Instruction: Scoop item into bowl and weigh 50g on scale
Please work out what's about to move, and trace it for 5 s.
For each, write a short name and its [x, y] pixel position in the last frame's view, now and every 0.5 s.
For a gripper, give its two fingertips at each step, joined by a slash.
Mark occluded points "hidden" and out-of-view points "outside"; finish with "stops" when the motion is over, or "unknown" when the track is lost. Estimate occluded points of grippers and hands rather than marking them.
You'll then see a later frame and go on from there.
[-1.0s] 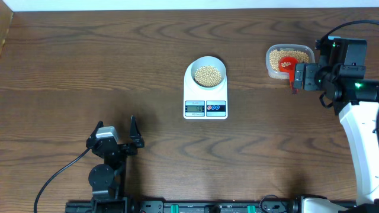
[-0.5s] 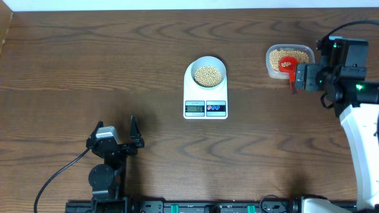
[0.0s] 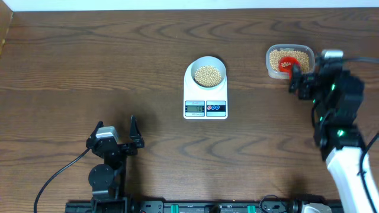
robot's right gripper: [293, 67]/[327, 65] [285, 96]/[319, 93] [284, 111]/[317, 109] [284, 119]/[318, 118] [289, 118]/[324, 118] stops

